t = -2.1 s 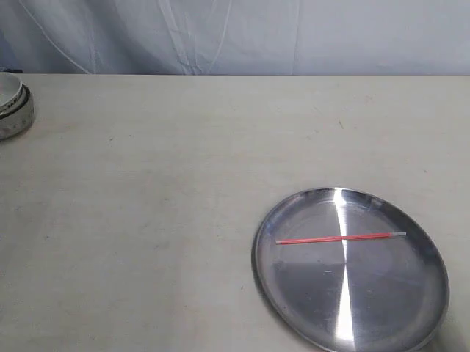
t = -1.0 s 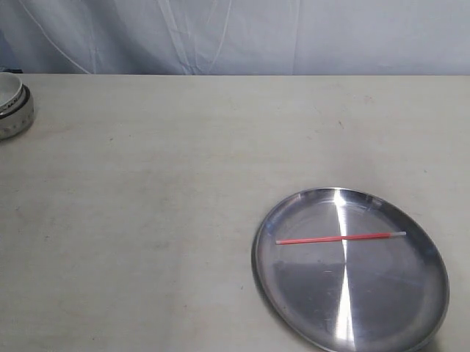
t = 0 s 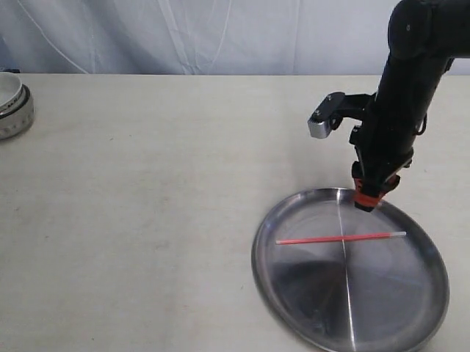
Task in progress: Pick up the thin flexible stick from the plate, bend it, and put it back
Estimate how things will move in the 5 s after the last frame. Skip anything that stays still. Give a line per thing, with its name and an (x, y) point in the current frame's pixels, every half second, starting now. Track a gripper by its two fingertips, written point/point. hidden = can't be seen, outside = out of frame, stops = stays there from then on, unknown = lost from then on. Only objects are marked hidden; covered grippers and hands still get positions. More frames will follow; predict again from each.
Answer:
thin orange flexible stick: (341, 238) (341, 238) (341, 238) (343, 231) (346, 219) (334, 215) (306, 213) (295, 208) (279, 196) (248, 190) (216, 202)
robot's left gripper: outside outside outside outside outside outside outside outside outside (66, 145)/(75, 111) (102, 128)/(121, 98)
robot's right gripper: (362, 211)/(367, 191) (369, 244)/(372, 222) (371, 254)/(373, 232) (373, 246)/(374, 236) (378, 245)/(377, 242) (369, 224)/(370, 222) (333, 241)/(333, 239) (312, 245)/(313, 243) (307, 236)/(307, 235) (268, 224)/(269, 223) (238, 237)/(239, 235)

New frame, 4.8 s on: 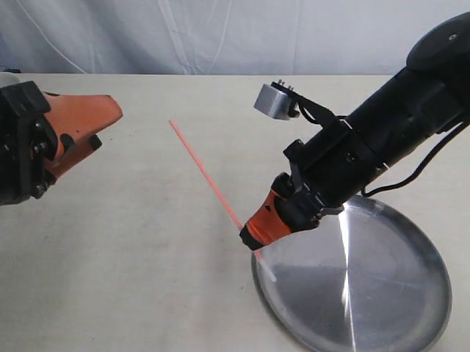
thin orange flexible stick: (222, 200) (207, 205) (194, 206) (193, 196) (191, 185) (190, 174) (188, 161) (190, 148) (196, 117) (198, 103) (198, 96)
robot's left gripper: (98, 135)/(116, 105) (109, 132)/(131, 103) (168, 136)/(196, 112) (184, 126)/(185, 125) (183, 118)/(184, 117) (180, 99)/(181, 98) (177, 85)/(178, 84) (177, 81)/(178, 80) (176, 73)/(177, 72) (171, 83)/(172, 82) (172, 94)/(173, 93)
robot's right gripper: (244, 241)/(245, 239) (230, 230)/(232, 229) (207, 241)/(208, 240) (201, 236)/(202, 234) (188, 229)/(197, 222) (177, 221)/(194, 211) (178, 199)/(179, 198) (177, 189)/(179, 189) (186, 145)/(188, 145) (190, 126)/(193, 127) (192, 111)/(194, 111)

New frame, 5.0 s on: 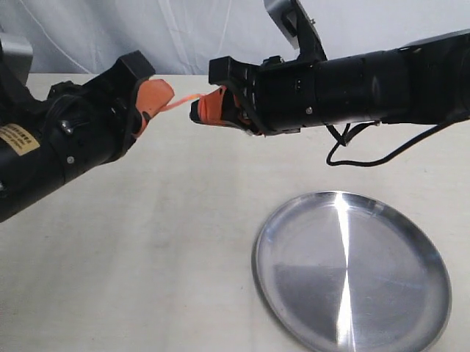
thin orange flexible stick: (198, 96) (201, 97) (204, 98) (207, 100) (207, 96) (209, 95) (211, 97) (212, 105) (212, 115) (221, 72) (243, 99)
robot's left gripper: (172, 94)/(173, 93) (176, 105)/(177, 103) (183, 111)/(184, 110) (196, 115)/(197, 114) (201, 115)/(202, 114) (203, 119)/(204, 118) (211, 127)/(213, 126) (214, 131)/(215, 131) (216, 134)/(217, 134) (203, 216)/(237, 210) (152, 193)/(185, 182)
robot's right gripper: (192, 111)/(194, 111) (194, 108)/(196, 109) (201, 108)/(202, 109) (205, 109)/(206, 110) (204, 102)/(206, 103) (204, 104)/(206, 104) (206, 107)/(207, 107) (207, 107)/(209, 107) (207, 108)/(209, 108) (220, 67)/(221, 68) (238, 81)/(239, 82)

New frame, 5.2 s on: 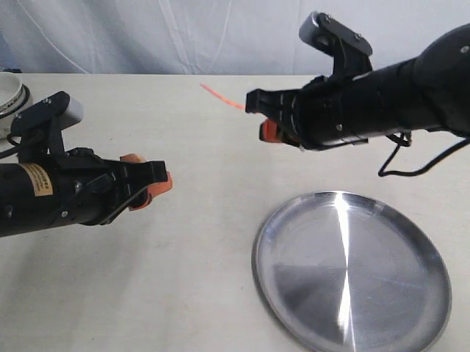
thin orange flexible stick: (251, 109) (294, 161) (337, 213) (372, 254) stops
robot's left gripper: (139, 190)/(172, 180) (135, 189)/(169, 180) (135, 187)/(169, 179) (140, 158)/(141, 158) (68, 74)/(68, 74) (65, 82)/(66, 82) (65, 82)/(66, 82) (65, 82)/(66, 82) (65, 82)/(66, 82) (65, 81)/(65, 81) (41, 91)/(41, 91)
robot's right gripper: (260, 131)/(262, 132) (368, 205)/(370, 205) (351, 234)/(387, 226) (382, 136)/(383, 136) (406, 153)/(406, 153) (406, 156)/(406, 156) outside outside outside stops

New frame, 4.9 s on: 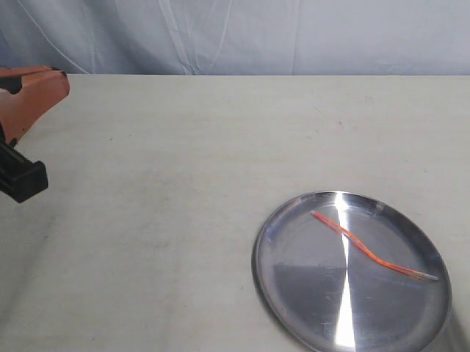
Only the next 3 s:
robot's left gripper: (62, 80)/(62, 80) outside outside outside stops

